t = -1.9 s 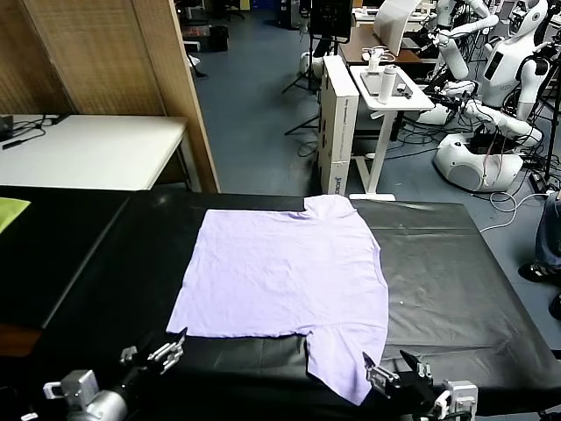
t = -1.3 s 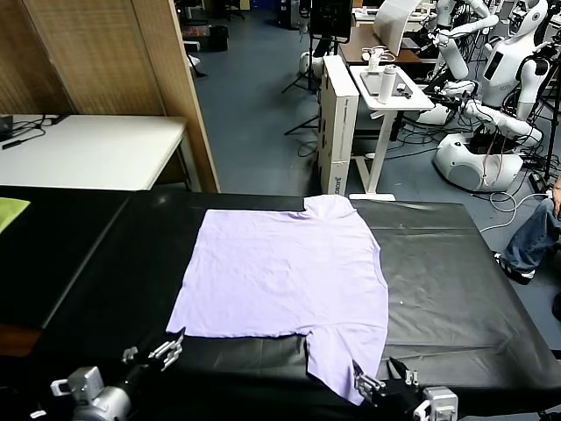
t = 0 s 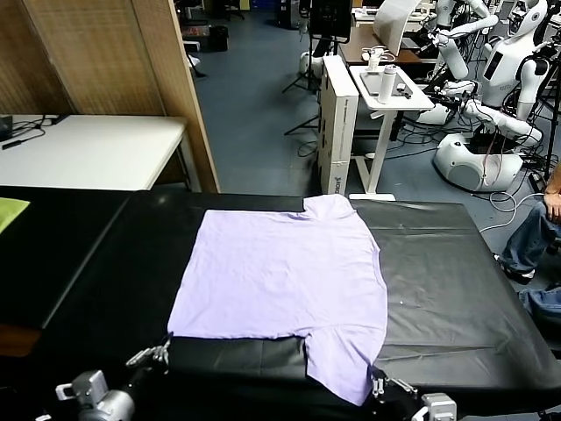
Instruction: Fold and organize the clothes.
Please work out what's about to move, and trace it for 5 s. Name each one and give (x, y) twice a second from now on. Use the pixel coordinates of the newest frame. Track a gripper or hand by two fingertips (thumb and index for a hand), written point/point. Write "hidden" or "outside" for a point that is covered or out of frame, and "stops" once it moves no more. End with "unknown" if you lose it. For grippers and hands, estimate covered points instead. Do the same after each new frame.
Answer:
lavender T-shirt: (292, 284) (291, 279) (289, 275) (287, 269) (286, 263) (286, 260) (286, 260) (286, 260) (285, 266) (284, 273) (280, 290)
robot's left gripper: (174, 331)/(177, 330) (168, 340)/(171, 340) (173, 307)/(176, 306) (181, 288)/(184, 287) (180, 280)/(183, 279) (184, 276)/(187, 276) (174, 277)/(197, 274) (171, 295)/(204, 291) (173, 297)/(199, 294) (178, 300)/(181, 300) (165, 323)/(168, 323)
robot's right gripper: (370, 363)/(367, 363) (376, 352)/(373, 352) (377, 301)/(374, 301) (365, 271)/(362, 272) (365, 260)/(363, 260) (365, 257)/(362, 258) (391, 262)/(358, 268) (400, 285)/(366, 292) (384, 294)/(369, 298) (387, 318)/(384, 319) (388, 340)/(383, 341)

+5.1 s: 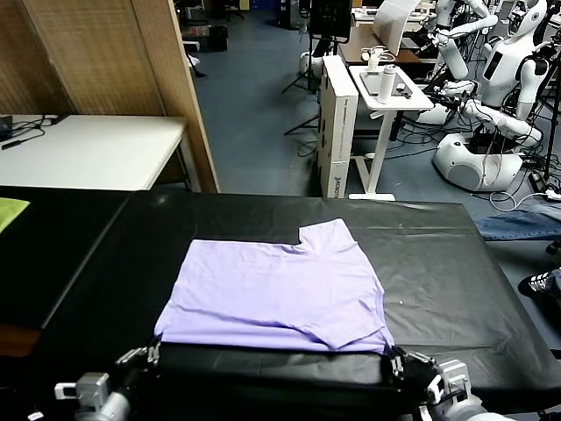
lavender T-shirt: (279, 294) (275, 297) (275, 297) (275, 297) (275, 297) (275, 297) (275, 297) (277, 297) (277, 297) (276, 302) (275, 309)
robot's left gripper: (164, 329)/(167, 329) (131, 341)/(170, 337) (151, 282)/(186, 279) (177, 245)/(206, 242) (179, 238)/(207, 236) (180, 243)/(208, 240) (191, 244)/(204, 243) (196, 243)/(200, 243) (191, 241)/(195, 241) (182, 245)/(187, 245) (179, 260)/(183, 260)
robot's right gripper: (391, 341)/(380, 344) (404, 314)/(367, 325) (405, 250)/(371, 256) (380, 231)/(351, 236) (369, 228)/(341, 234) (364, 233)/(340, 237) (361, 235)/(341, 238) (352, 238)/(349, 238) (357, 229)/(355, 229) (364, 234)/(362, 234) (370, 269)/(367, 270)

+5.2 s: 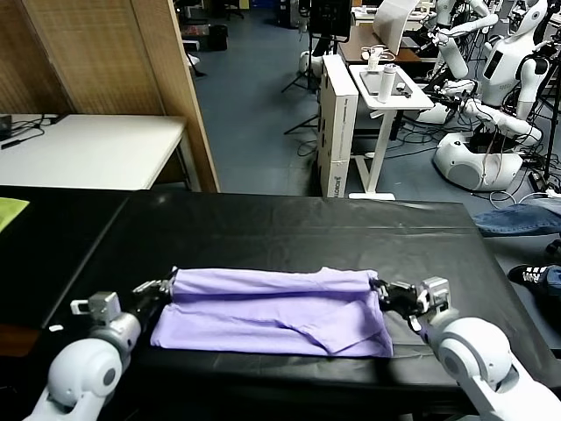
lavender T-shirt: (274, 312) (272, 318) (271, 322) (270, 323) (270, 323) (271, 322) (273, 314) (276, 301) (278, 290) stops
robot's left gripper: (178, 268)/(182, 268) (168, 290)/(172, 289) (163, 302)/(167, 302) (129, 312)/(164, 304) (144, 288)/(178, 282) (152, 295)/(184, 288) (174, 291)/(178, 290) (186, 270)/(189, 270) (179, 257)/(189, 255) (156, 270)/(186, 264) (170, 265)/(195, 256)
robot's right gripper: (371, 279)/(368, 280) (370, 302)/(367, 303) (369, 311)/(363, 313) (391, 286)/(358, 295) (393, 276)/(361, 280) (381, 279)/(357, 280) (372, 275)/(369, 275) (379, 262)/(376, 262) (382, 246)/(363, 246) (396, 247)/(365, 250) (402, 252)/(370, 255)

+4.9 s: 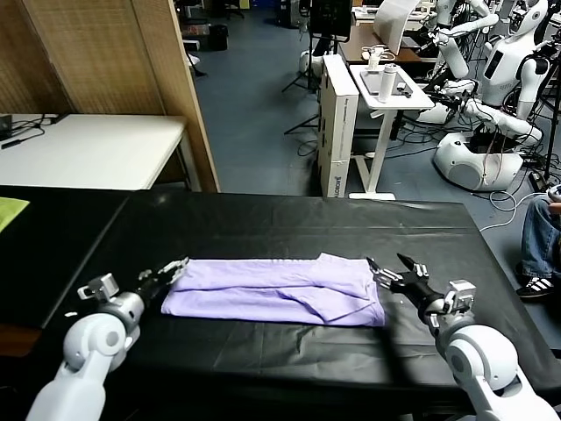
lavender T-shirt: (277, 290) (277, 290) (277, 290) (277, 290) (261, 289) (240, 287) (238, 285) (258, 284) (264, 284) stops
human hand: (549, 207)/(557, 204) (553, 214)/(558, 210) (554, 216)/(559, 213) (555, 219)/(559, 215) outside outside outside outside outside outside outside
robot's left gripper: (166, 260)/(192, 252) (167, 285)/(192, 278) (168, 287)/(192, 281) (175, 285)/(199, 279) (182, 281)/(185, 281) (127, 266)/(131, 267) (198, 271)/(201, 272) (265, 264)/(269, 265) (292, 269)/(296, 269) (297, 271)/(300, 271) (299, 272)/(304, 272)
robot's right gripper: (399, 251)/(368, 254) (407, 257)/(375, 261) (406, 258)/(374, 262) (405, 257)/(373, 261) (405, 254)/(373, 259) (405, 254)/(373, 258) (409, 262)/(377, 266) (411, 276)/(378, 279) (409, 278)/(376, 281) (408, 278)/(376, 281) (402, 276)/(369, 280)

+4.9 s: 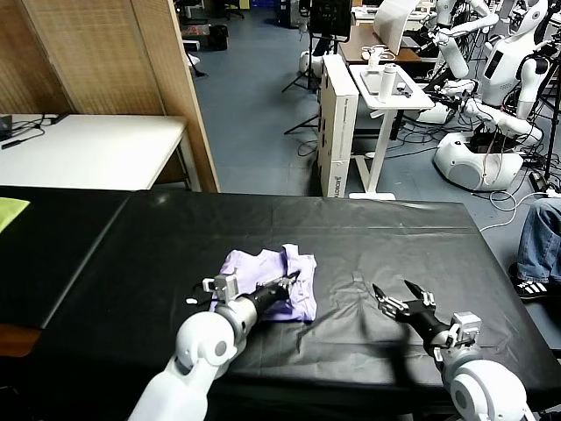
lavender T-shirt: (265, 285) (266, 286) (266, 286) (267, 286) (267, 286) (267, 286) (267, 286) (267, 286) (252, 283) (186, 277) (140, 269)
robot's left gripper: (301, 272)/(304, 272) (281, 264)/(310, 265) (227, 250)/(258, 249) (209, 262)/(241, 261) (208, 261)/(238, 259) (209, 268)/(236, 262) (219, 274)/(241, 264) (221, 276)/(237, 266) (221, 268)/(224, 267) (156, 254)/(159, 254) (98, 227)/(103, 227)
robot's right gripper: (405, 277)/(372, 280) (377, 269)/(346, 276) (332, 258)/(304, 266) (318, 264)/(310, 266) (322, 269)/(317, 270) (356, 251)/(327, 256) (365, 249)/(334, 254) (363, 252)/(333, 257) (365, 253)/(335, 258) (364, 256)/(334, 261) (363, 261)/(333, 265)

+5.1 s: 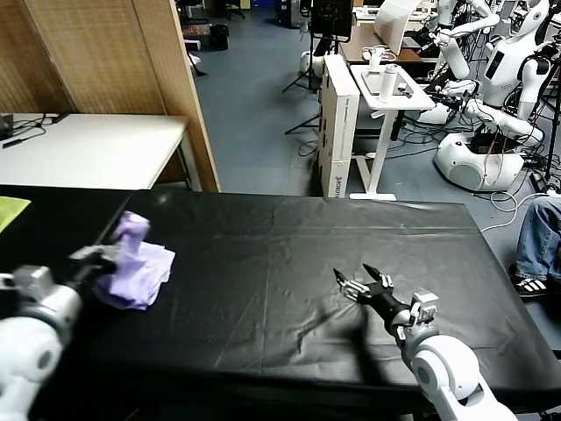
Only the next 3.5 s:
lavender T-shirt: (132, 268) (201, 277) (224, 282) (250, 281) (280, 279) (292, 278) stops
robot's left gripper: (116, 230)/(120, 231) (241, 254)/(244, 254) (251, 260)/(274, 258) (219, 258)/(251, 256) (203, 258)/(235, 255) (202, 258)/(233, 255) (189, 255)/(222, 256) (182, 279)/(218, 283)
robot's right gripper: (364, 261)/(333, 265) (368, 264)/(337, 269) (338, 274)/(309, 276) (291, 281)/(264, 281) (292, 284)/(289, 284) (351, 269)/(337, 271) (394, 236)/(360, 246) (420, 272)/(379, 281)

